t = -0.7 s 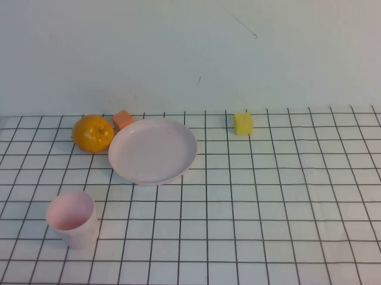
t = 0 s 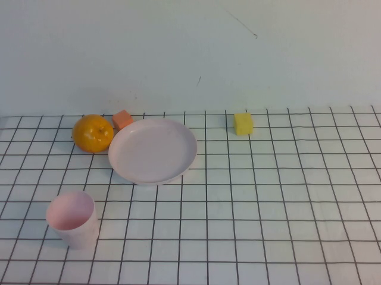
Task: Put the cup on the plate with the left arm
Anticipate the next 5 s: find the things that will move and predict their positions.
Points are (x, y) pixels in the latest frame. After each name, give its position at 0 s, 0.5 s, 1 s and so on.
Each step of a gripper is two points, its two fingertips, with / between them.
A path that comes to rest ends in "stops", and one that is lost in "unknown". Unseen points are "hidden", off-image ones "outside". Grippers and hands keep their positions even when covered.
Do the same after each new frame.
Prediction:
pink cup: (73, 220) (73, 220) (73, 220) (73, 220) (73, 220) (73, 220) (73, 220) (82, 201) (102, 153) (121, 125) (137, 128)
robot's left gripper: outside outside outside outside outside outside (20, 184)/(57, 183) (45, 208)/(74, 208) (75, 199)/(75, 199) (117, 114)/(118, 114) (133, 130)/(140, 131)

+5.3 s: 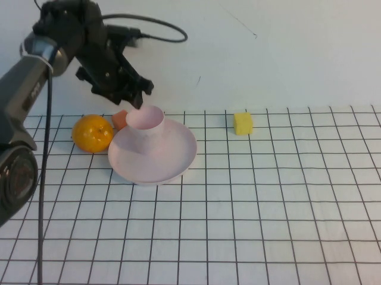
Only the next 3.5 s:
robot's left gripper: (122, 101)/(139, 105) outside outside (27, 126)/(28, 126) (42, 185)/(42, 185) outside outside outside

